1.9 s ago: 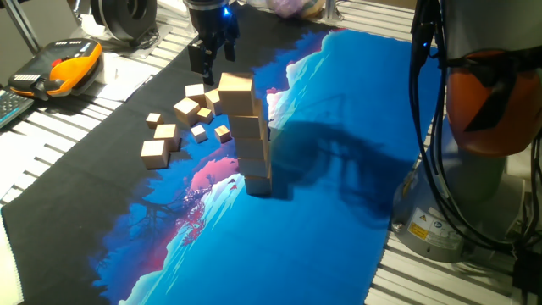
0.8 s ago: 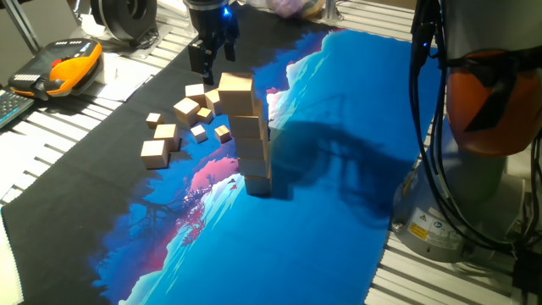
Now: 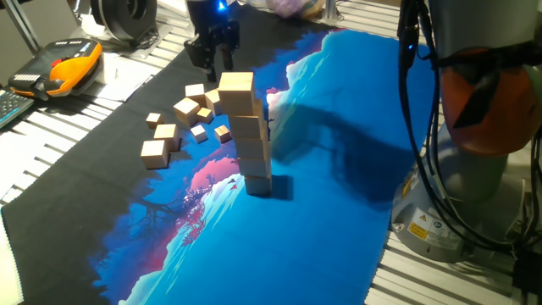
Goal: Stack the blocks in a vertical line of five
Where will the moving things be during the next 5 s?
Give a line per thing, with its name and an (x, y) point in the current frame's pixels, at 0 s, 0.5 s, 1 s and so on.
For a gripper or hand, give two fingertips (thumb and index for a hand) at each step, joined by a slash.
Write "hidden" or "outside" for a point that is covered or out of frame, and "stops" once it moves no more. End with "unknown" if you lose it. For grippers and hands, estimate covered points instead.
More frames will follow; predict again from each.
gripper: (213, 80)/(229, 70) (218, 78)/(224, 75) (221, 77)/(221, 77) (207, 77)/(207, 77) (179, 85)/(179, 85) (156, 102)/(156, 102) (144, 114)/(149, 113) (135, 126)/(154, 120) (131, 136)/(159, 129) (132, 143)/(161, 136) (137, 149)/(166, 142)

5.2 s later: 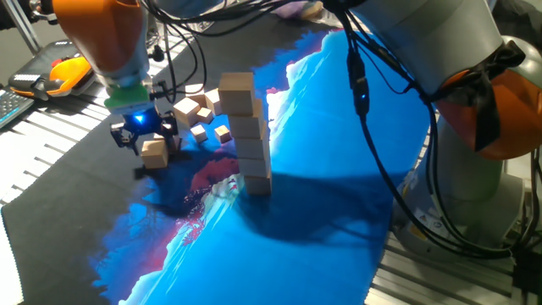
wooden cube: (155, 154) (155, 154) (154, 151) (153, 153) (158, 157) (162, 158) (167, 163) (170, 168) (170, 171) stops
human hand: outside outside outside outside outside (39, 13)/(42, 7) (40, 16)/(44, 9) (42, 17)/(46, 10) (43, 17)/(49, 10) stops
gripper: (138, 151)/(166, 146) (140, 154)/(167, 148) (142, 151)/(163, 144) (141, 156)/(162, 146) (146, 159)/(164, 147) (150, 162)/(166, 149) (157, 168)/(170, 153) (159, 174)/(172, 159) (160, 177)/(173, 162) (159, 178)/(173, 163) (156, 179)/(175, 159)

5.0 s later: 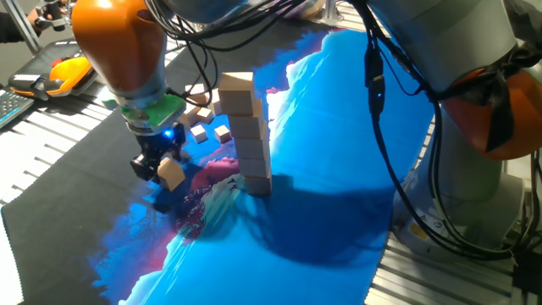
gripper: (156, 179)/(175, 160) (151, 176)/(177, 152) (138, 159)/(169, 137) (143, 143)/(170, 128) (147, 135)/(174, 124) (148, 131)/(175, 123) (145, 134)/(180, 126) (150, 135)/(177, 129) (151, 136)/(178, 130) (156, 135)/(176, 131) (153, 133)/(172, 129)

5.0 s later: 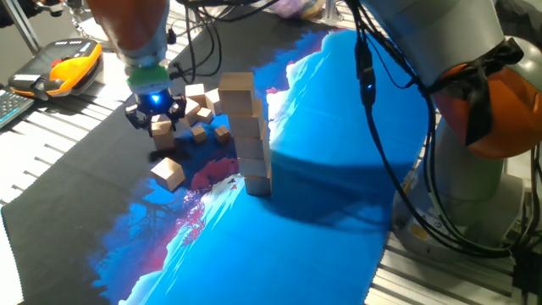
wooden cube: (163, 135) (154, 131) (146, 131) (148, 143) (158, 151) (159, 153) (162, 156) stops
gripper: (153, 133)/(172, 129) (141, 125)/(161, 119) (133, 132)/(152, 123) (135, 143)/(152, 131) (145, 153)/(159, 140) (150, 159)/(163, 145) (153, 161)/(166, 146) stops

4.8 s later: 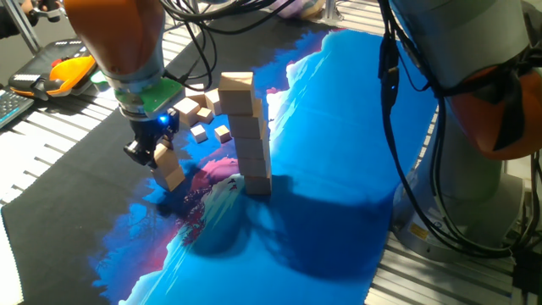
gripper: (153, 163)/(167, 149) (153, 164)/(168, 149) (153, 163)/(168, 149) (149, 164)/(170, 144) (144, 154)/(170, 133) (134, 130)/(166, 111) (143, 114)/(169, 100) (155, 109)/(173, 99) (157, 107)/(177, 91) (165, 107)/(184, 89) (168, 105)/(182, 94)

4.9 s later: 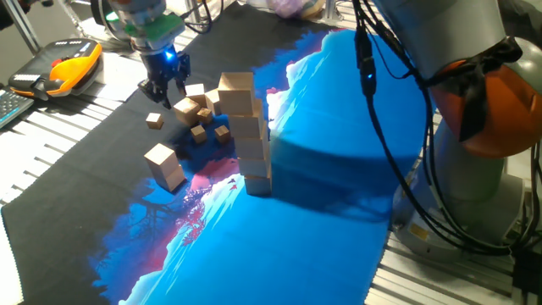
wooden cube: (187, 112) (187, 112) (187, 112) (187, 112) (187, 112) (188, 111) (190, 111) (190, 112) (187, 111) (182, 109) (174, 108)
gripper: (168, 105)/(182, 94) (167, 105)/(182, 94) (165, 104)/(188, 85) (168, 110)/(191, 91) (172, 114)/(194, 96) (174, 116)/(196, 97) (177, 117)/(196, 100) (180, 115)/(192, 102) (182, 114)/(192, 104) (174, 110)/(186, 100) (163, 107)/(178, 97)

